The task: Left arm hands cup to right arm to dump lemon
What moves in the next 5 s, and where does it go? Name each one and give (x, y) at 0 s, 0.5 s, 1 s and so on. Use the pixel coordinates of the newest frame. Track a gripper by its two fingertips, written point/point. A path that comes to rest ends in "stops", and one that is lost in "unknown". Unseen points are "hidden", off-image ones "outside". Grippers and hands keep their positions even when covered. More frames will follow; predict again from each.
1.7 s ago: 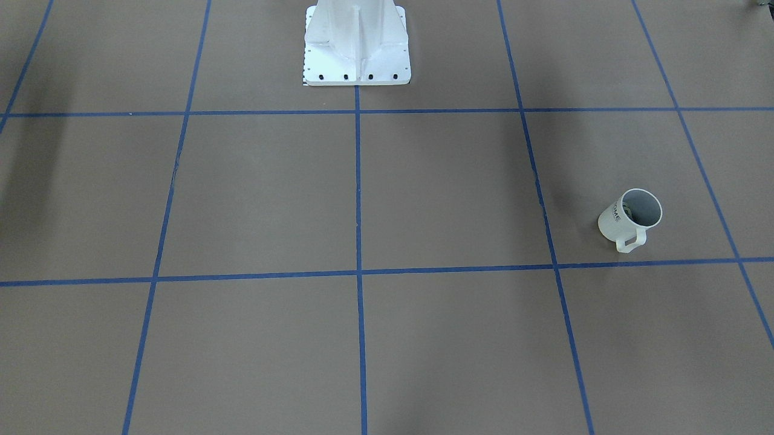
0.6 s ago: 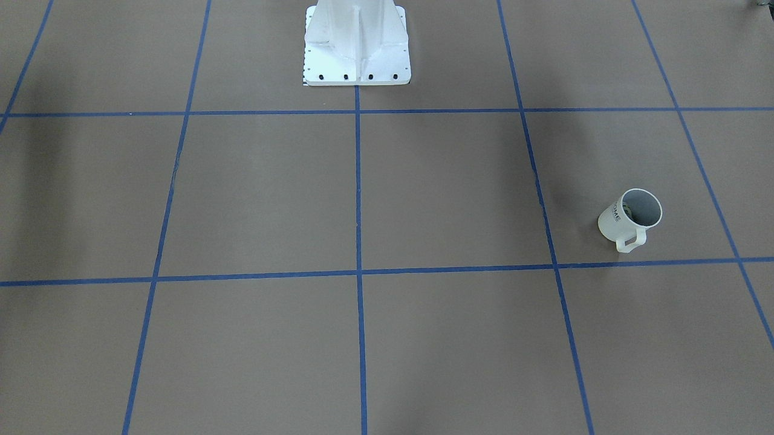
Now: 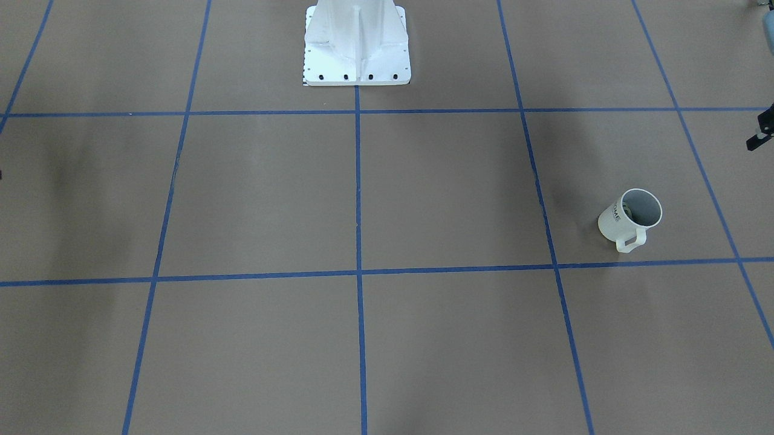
white HOME mug: (630, 219) (630, 219) (630, 219) (630, 218) (626, 216) (618, 216) (585, 232) (536, 246) (473, 240) (410, 232) (371, 214)
yellow-green lemon slices: (624, 216) (624, 216) (624, 216) (624, 216) hidden hidden hidden hidden hidden (379, 230) hidden
robot's left gripper: outside/(750, 149) (742, 199)/(699, 190) (696, 218)/(653, 215) (677, 219)/(646, 216) (656, 218)/(654, 218) (649, 208)/(648, 207) (624, 216)/(623, 217) (566, 228)/(565, 229) (487, 223)/(486, 224) (429, 217)/(427, 218) (394, 195)/(392, 196)
robot's right gripper: outside (72, 194)/(15, 217) (95, 198)/(39, 220) (96, 198)/(40, 221) (95, 198)/(40, 220) (101, 197)/(45, 221) (130, 204)/(75, 231) (205, 210)/(147, 244) (290, 194)/(243, 230) (346, 170)/(303, 199) (355, 164)/(312, 190)

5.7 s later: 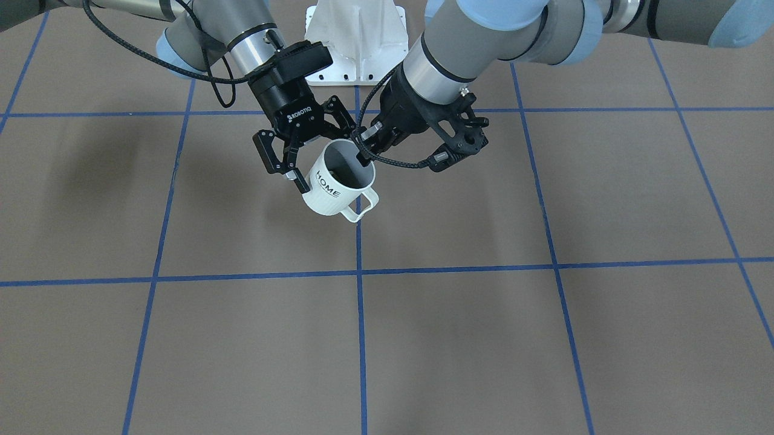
white HOME mug: (339, 180) (337, 173) (334, 165) (334, 164) (315, 173) (282, 189) (249, 204) (184, 200) (108, 190) (32, 180) hidden
yellow-green lemon slices: hidden hidden (328, 164) (328, 165) (310, 175) (279, 190) (249, 206) hidden hidden hidden hidden
robot's left gripper: (364, 161)/(363, 162) (358, 149)/(357, 149) (357, 145)/(355, 146) (364, 143)/(349, 148) (411, 137)/(368, 153) (482, 171)/(440, 180) (562, 197)/(518, 193) (676, 206)/(630, 192) (706, 201)/(659, 185) (703, 192)/(655, 179) (698, 187)/(650, 175)
robot's right gripper: (352, 166)/(308, 192) (351, 167)/(308, 192) (351, 166)/(309, 192) (352, 166)/(317, 189) (348, 169)/(312, 191) (325, 191)/(283, 211) (283, 212)/(234, 232) (237, 197)/(185, 215) (152, 179)/(98, 195) (45, 168)/outside outside

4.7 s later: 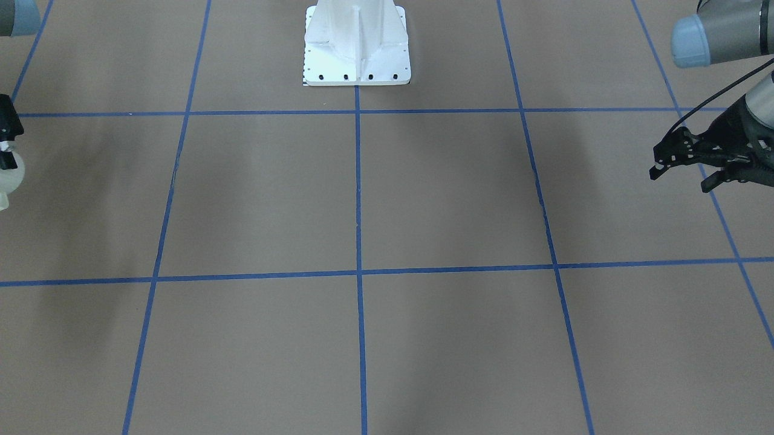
robot's right gripper: (10, 172)/outside outside outside outside outside outside outside outside outside outside outside

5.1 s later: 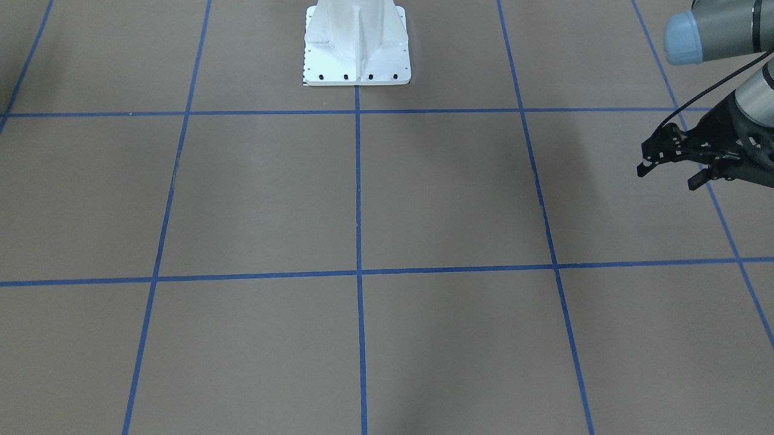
white HOME mug: hidden hidden hidden hidden hidden (11, 278) (85, 271) (171, 269) (258, 268) (299, 267) (340, 266)
robot's left gripper: (687, 187)/(639, 174) (688, 186)/(641, 174) (688, 185)/(642, 173) (687, 184)/(640, 172) (679, 180)/(633, 172) (647, 174)/(605, 170) (604, 176)/(563, 177) (566, 181)/(524, 187) (515, 200)/(472, 214) (490, 206)/(446, 223) (472, 211)/(426, 229)
robot's right gripper: outside outside outside outside outside (13, 263)/outside (121, 264)/(73, 300) (209, 265)/(165, 300) (285, 268)/(242, 297) (337, 271)/(294, 294) (368, 273)/(327, 294)

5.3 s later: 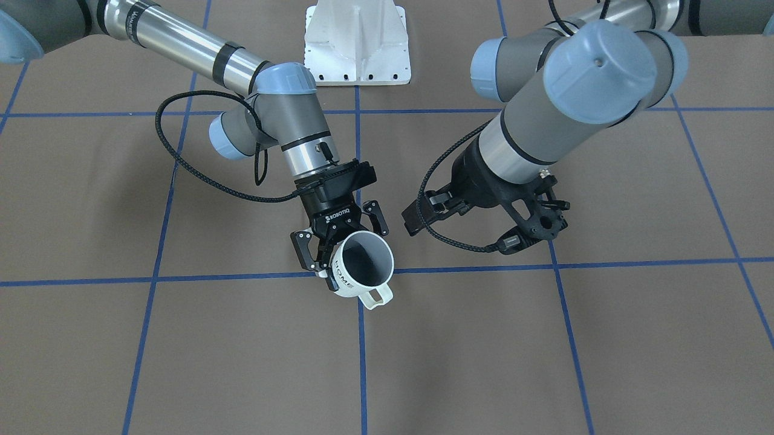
white HOME mug: (362, 266) (373, 256) (375, 254) (375, 252) (375, 251) (375, 250) (375, 250) (375, 250) (377, 252) (389, 256) (415, 256)
robot's left gripper: (457, 212)/(411, 230) (428, 214)/(384, 231) (417, 228)/(390, 240) (411, 238)/(396, 244) (403, 239)/(398, 241) (400, 238)/(398, 239) (400, 239)/(398, 240) (401, 239)/(398, 240) (403, 241)/(401, 241) (414, 245)/(412, 245) (437, 249)/(435, 250)
robot's right gripper: (378, 269)/(337, 291) (391, 258)/(351, 279) (395, 251)/(355, 271) (394, 251)/(354, 271) (394, 251)/(354, 271) (391, 249)/(347, 271) (384, 243)/(339, 265) (387, 224)/(343, 246) (375, 192)/(331, 216) (349, 209)/(300, 232) (288, 244)/(236, 268)

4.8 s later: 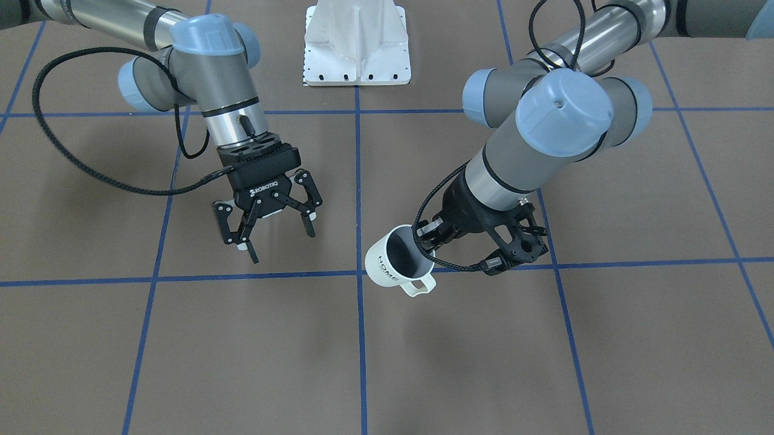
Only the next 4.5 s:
white HOME mug: (400, 259) (446, 252) (510, 233) (586, 206) (620, 196) (623, 198) stops
robot's left gripper: (428, 248)/(426, 249) (462, 248)/(460, 249) (545, 226)/(543, 226) (626, 197)/(624, 197) (654, 192)/(652, 191) (660, 199)/(648, 197) (696, 196)/(652, 188) outside/(726, 170) outside outside
robot's right gripper: (309, 238)/(257, 261) (255, 244)/(202, 268) (214, 241)/(158, 258) (149, 248)/(86, 260) (16, 249)/outside outside outside outside outside outside

